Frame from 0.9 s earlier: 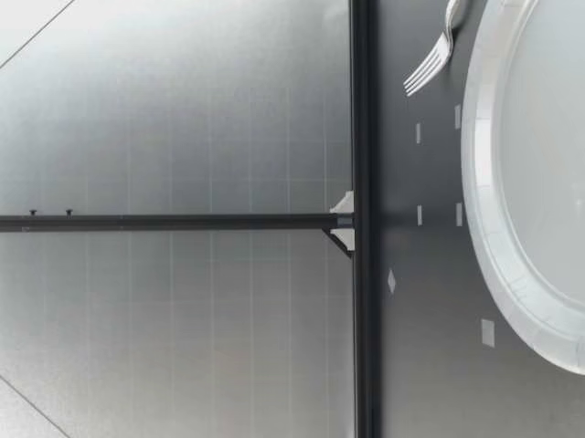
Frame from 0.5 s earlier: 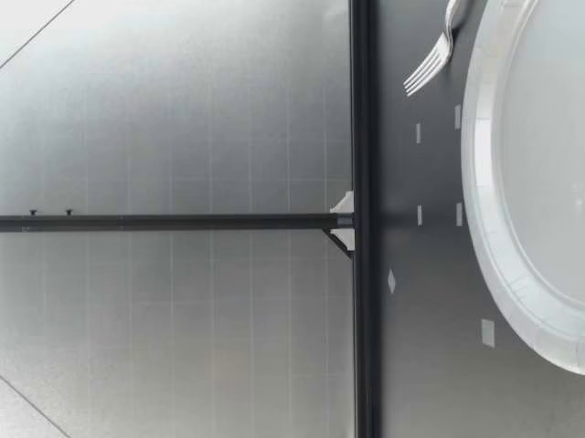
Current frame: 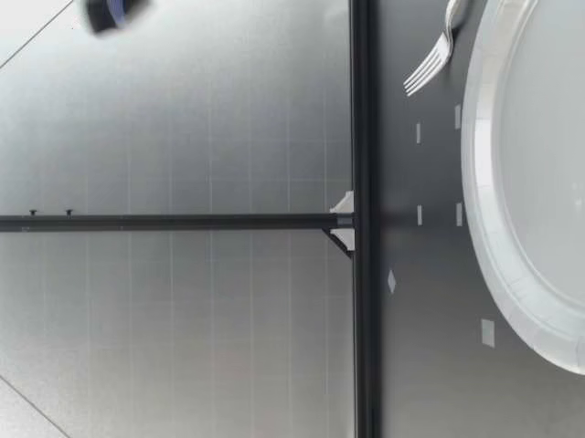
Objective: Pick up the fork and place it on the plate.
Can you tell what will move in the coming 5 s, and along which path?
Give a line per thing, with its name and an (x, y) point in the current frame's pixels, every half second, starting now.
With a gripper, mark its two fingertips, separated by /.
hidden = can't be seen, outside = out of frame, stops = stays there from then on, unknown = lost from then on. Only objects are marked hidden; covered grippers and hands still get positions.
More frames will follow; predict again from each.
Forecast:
silver fork: (444, 33) (444, 33) (444, 33) (444, 33) (434, 45) (168, 186) (37, 275) hidden hidden hidden hidden
left gripper: outside outside (451, 7)/(448, 0) (454, 11)/(451, 4) (450, 25)/(446, 18) (151, 195)/(160, 186) (1, 285)/(7, 276) outside outside outside outside
right gripper: outside outside outside outside outside outside outside outside (139, 402)/(106, 433) (127, 422)/(108, 436) (123, 436)/(114, 436)

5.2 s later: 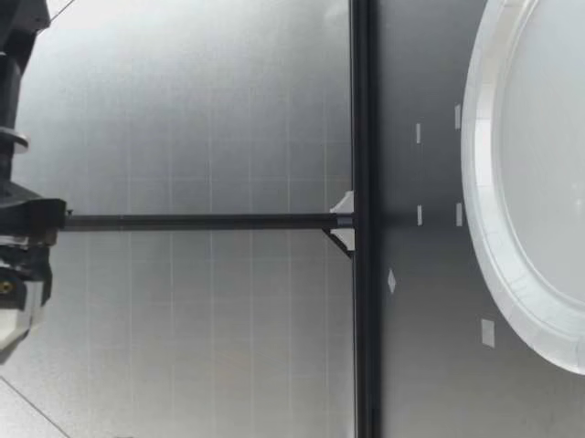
silver fork: hidden hidden (381, 417) (539, 388) hidden hidden hidden hidden hidden hidden hidden
left gripper: outside (46, 377)/(78, 351) (210, 192)/(234, 178) (212, 188)/(236, 176) (210, 188)/(234, 176) (184, 183)/(211, 174) (142, 175)/(174, 170) (70, 151)/(104, 160) (65, 146)/(99, 158) (78, 151)/(112, 161) (80, 151)/(114, 162)
right gripper: (126, 436)/(117, 436) outside outside outside outside outside outside (160, 356)/(143, 390) (156, 381)/(136, 418) (166, 386)/(145, 422) (170, 387)/(150, 423)

